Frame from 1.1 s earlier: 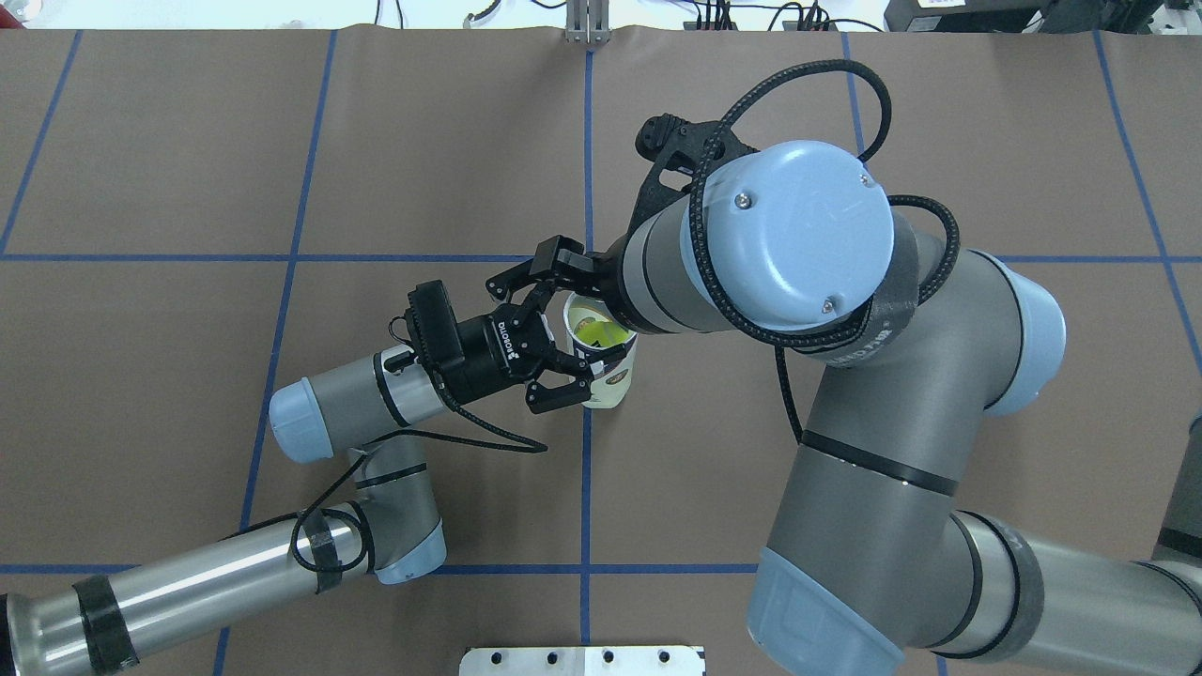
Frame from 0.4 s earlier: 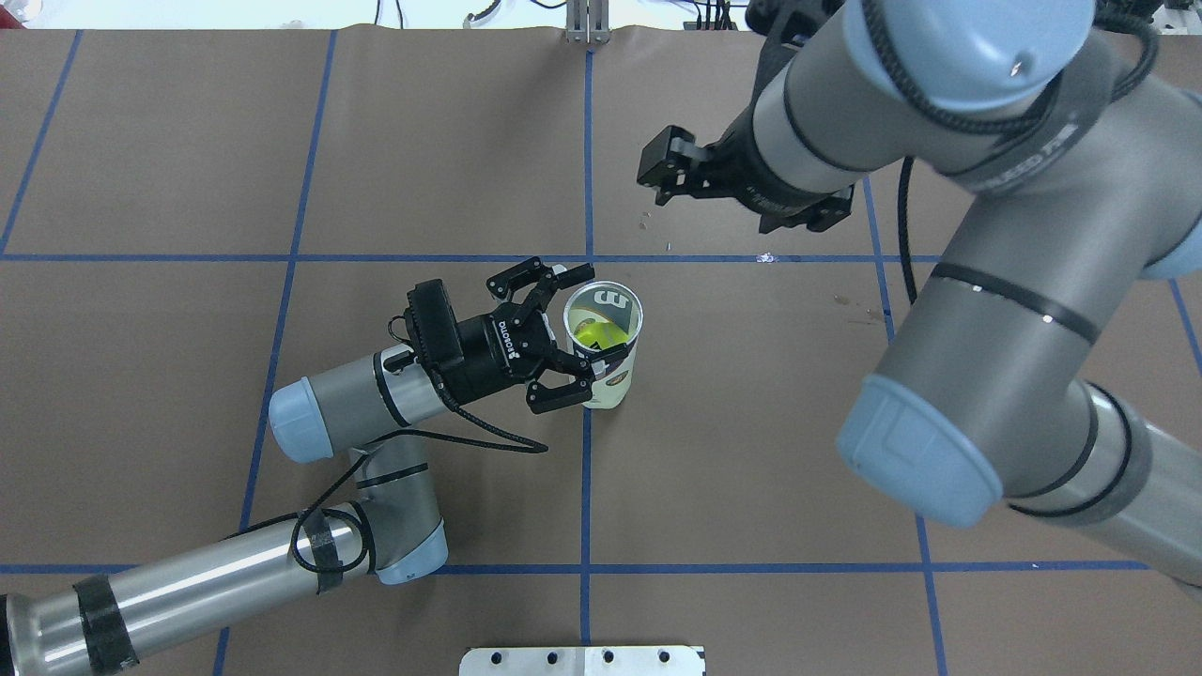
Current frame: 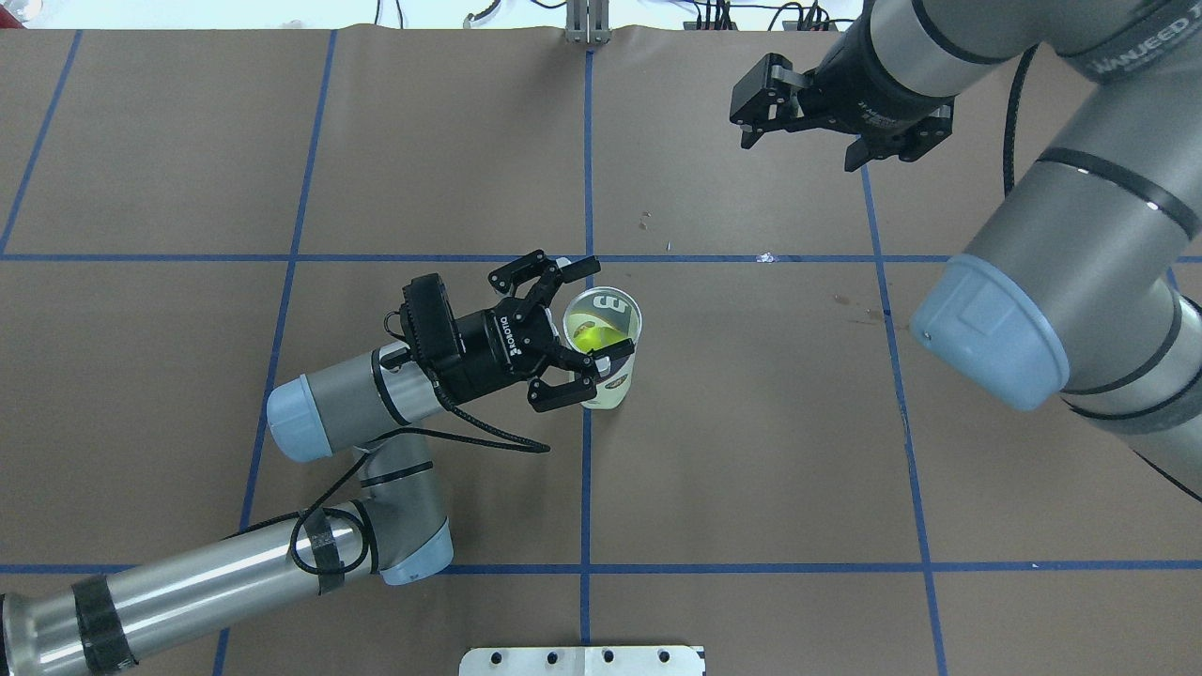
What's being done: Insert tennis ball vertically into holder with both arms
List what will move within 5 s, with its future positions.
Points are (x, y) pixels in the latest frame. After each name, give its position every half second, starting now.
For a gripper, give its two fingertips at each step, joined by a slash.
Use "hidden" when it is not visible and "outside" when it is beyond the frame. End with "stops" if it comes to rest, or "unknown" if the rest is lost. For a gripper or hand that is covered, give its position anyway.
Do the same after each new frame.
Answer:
robot's left gripper: (600, 266)/(632, 342) (612, 253)/(645, 334) (613, 226)/(653, 314) (568, 126)/(621, 208) (437, 10)/(491, 77) outside (53, 21)/(103, 50) outside outside outside outside
robot's right gripper: (748, 140)/(842, 161) (833, 121)/(924, 128) (975, 110)/(1060, 105) (1128, 139)/outside outside outside outside outside outside outside outside

